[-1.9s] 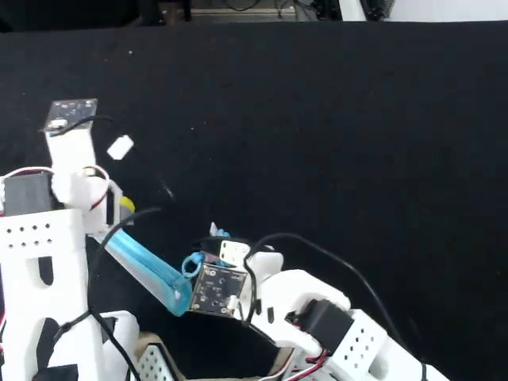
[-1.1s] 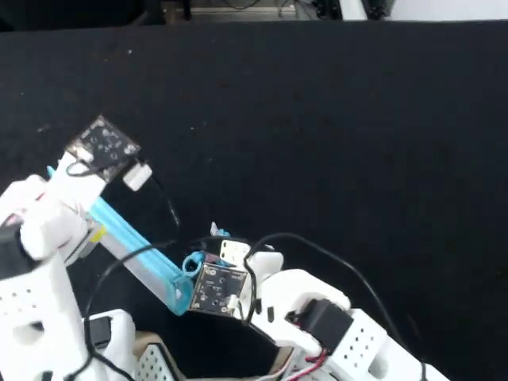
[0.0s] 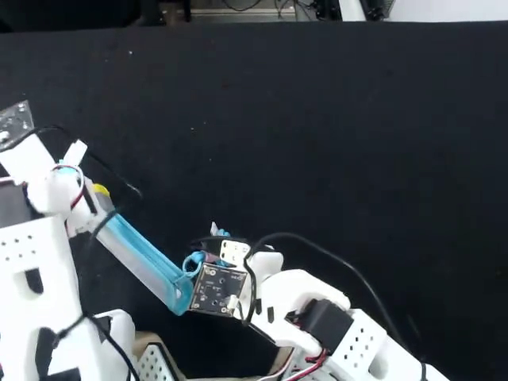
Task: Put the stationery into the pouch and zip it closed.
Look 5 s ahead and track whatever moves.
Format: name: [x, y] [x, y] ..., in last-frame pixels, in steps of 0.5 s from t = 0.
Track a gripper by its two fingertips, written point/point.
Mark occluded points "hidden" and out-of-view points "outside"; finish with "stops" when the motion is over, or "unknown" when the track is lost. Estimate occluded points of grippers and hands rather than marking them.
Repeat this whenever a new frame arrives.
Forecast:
translucent zipper pouch with blue trim: [119, 241] [119, 241] [119, 241] [121, 221] [127, 189] [127, 203] stops
left gripper: [98, 190]/[80, 210] [130, 188]/[100, 228] [135, 198]/[104, 237] [118, 194]/[105, 211] [112, 182]/[106, 188] [117, 192]/[110, 198] stops
right gripper: [190, 243]/[195, 251] [190, 243]/[195, 251] [190, 243]/[195, 251] [196, 244]/[197, 255] [201, 244]/[198, 260] [196, 235]/[186, 264] [188, 232]/[177, 268] [187, 239]/[177, 270] [185, 239]/[175, 270] [186, 244]/[176, 269] [186, 250]/[179, 266]

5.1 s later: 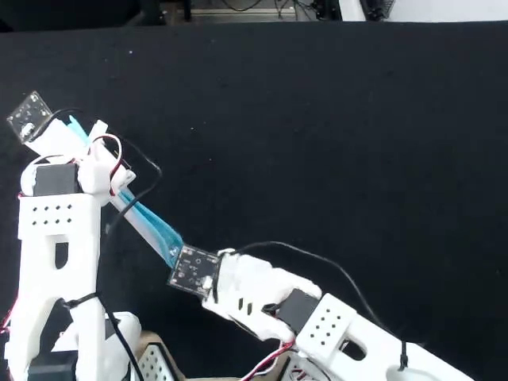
left gripper: [121, 191]/[113, 198] [121, 192]/[113, 198] [121, 192]/[113, 198] [129, 191]/[107, 221] [131, 204]/[120, 216] [131, 207]/[123, 213] [131, 206]/[123, 213] [132, 206]/[124, 212] [131, 205]/[123, 212] [127, 204]/[119, 210] [128, 203]/[120, 209]
right gripper: [187, 252]/[179, 266] [188, 255]/[183, 265] [190, 256]/[186, 264] [190, 256]/[187, 264] [187, 256]/[182, 265] [184, 253]/[176, 269] [181, 250]/[171, 273] [182, 251]/[172, 273] [181, 246]/[172, 270] [178, 243]/[167, 269] [178, 246]/[169, 267]

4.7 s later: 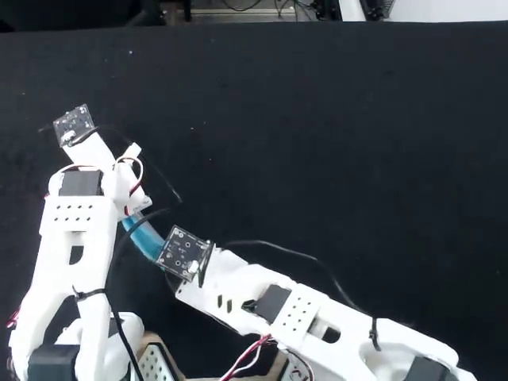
left gripper: [127, 203]/[119, 210] [128, 202]/[120, 208] [129, 202]/[121, 208] [129, 202]/[121, 208] [128, 201]/[120, 208] [127, 200]/[119, 207] [125, 199]/[117, 206] [121, 198]/[113, 205] [121, 198]/[113, 205] stops
right gripper: [177, 242]/[165, 268] [179, 249]/[171, 266] [179, 249]/[172, 268] [182, 247]/[177, 268] [190, 252]/[188, 263] [192, 259]/[190, 266] [194, 263]/[192, 269] [194, 264]/[191, 270] [179, 260]/[175, 269] [171, 259]/[163, 279] [169, 247]/[159, 272]

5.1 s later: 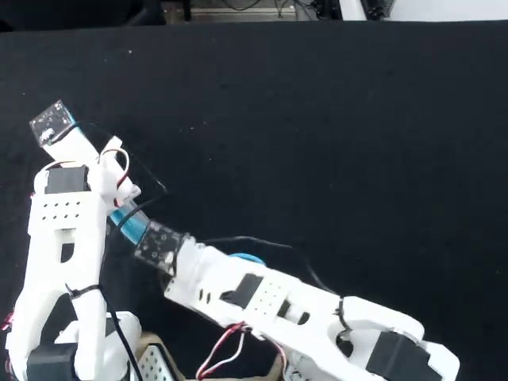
translucent zipper pouch with blue trim: [116, 196] [116, 196] [118, 195] [118, 195] [115, 192] [115, 191] [128, 191] [143, 203] [151, 198] [154, 198] [154, 191]
left gripper: [117, 196]/[109, 202] [117, 196]/[109, 202] [118, 196]/[110, 202] [119, 197]/[112, 203] [119, 195]/[111, 201] [117, 187]/[107, 197] [117, 163]/[92, 188] [81, 163]/[48, 178] [72, 191]/[31, 183] [150, 241]/[108, 228] [181, 235]/[119, 212]
right gripper: [168, 244]/[158, 270] [168, 240]/[156, 268] [175, 238]/[168, 261] [179, 248]/[176, 262] [180, 251]/[177, 258] [183, 243]/[180, 249] [190, 206]/[186, 212] [191, 163]/[186, 172] [180, 129]/[175, 141] stops

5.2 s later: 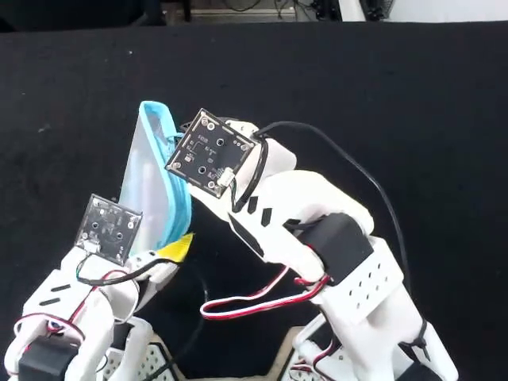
translucent zipper pouch with blue trim: [154, 189] [148, 184] [138, 183] [138, 190] [143, 196] [146, 198] [142, 189] [138, 153] [150, 168] [154, 189] [162, 199]
left gripper: [194, 233]/[123, 205] [179, 216]/[122, 198] [147, 210]/[120, 203] [131, 218]/[121, 214] [133, 222]/[124, 217] [135, 221]/[126, 217] [135, 217]/[126, 212] [136, 181]/[125, 178] [154, 181]/[146, 175] [163, 195]/[157, 185] [151, 204]/[143, 197]
right gripper: [180, 127]/[175, 138] [181, 126]/[177, 137] [176, 140]/[171, 148] [189, 167]/[185, 175] [213, 166]/[208, 175] [231, 145]/[223, 155] [238, 139]/[225, 152] [267, 146]/[241, 163] [296, 180]/[278, 189] [301, 207]/[291, 212] [298, 211]/[289, 215]

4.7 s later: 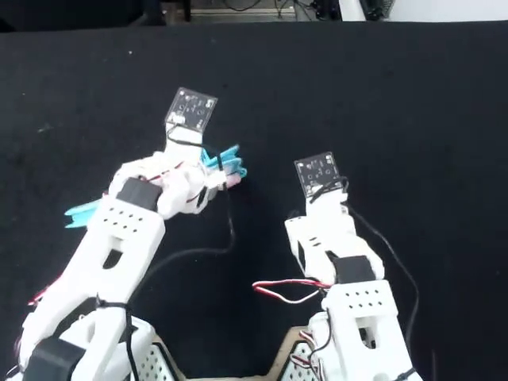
translucent zipper pouch with blue trim: [154, 189] [167, 206] [181, 224] [189, 234] [189, 234] [189, 234] [198, 229] [206, 224] [215, 218] [218, 217] [220, 217]
left gripper: [163, 195]/[157, 186] [143, 210]/[133, 205] [122, 225]/[108, 224] [111, 239]/[95, 240] [111, 249]/[98, 251] [112, 260]/[102, 261] [111, 259]/[101, 260] [111, 257]/[101, 258] [110, 256]/[100, 256] [129, 262]/[119, 262] [131, 263]/[122, 264]
right gripper: [298, 210]/[289, 214] [298, 211]/[289, 215] [298, 212]/[289, 216] [301, 218]/[291, 222] [306, 235]/[297, 238] [312, 251]/[302, 253] stops

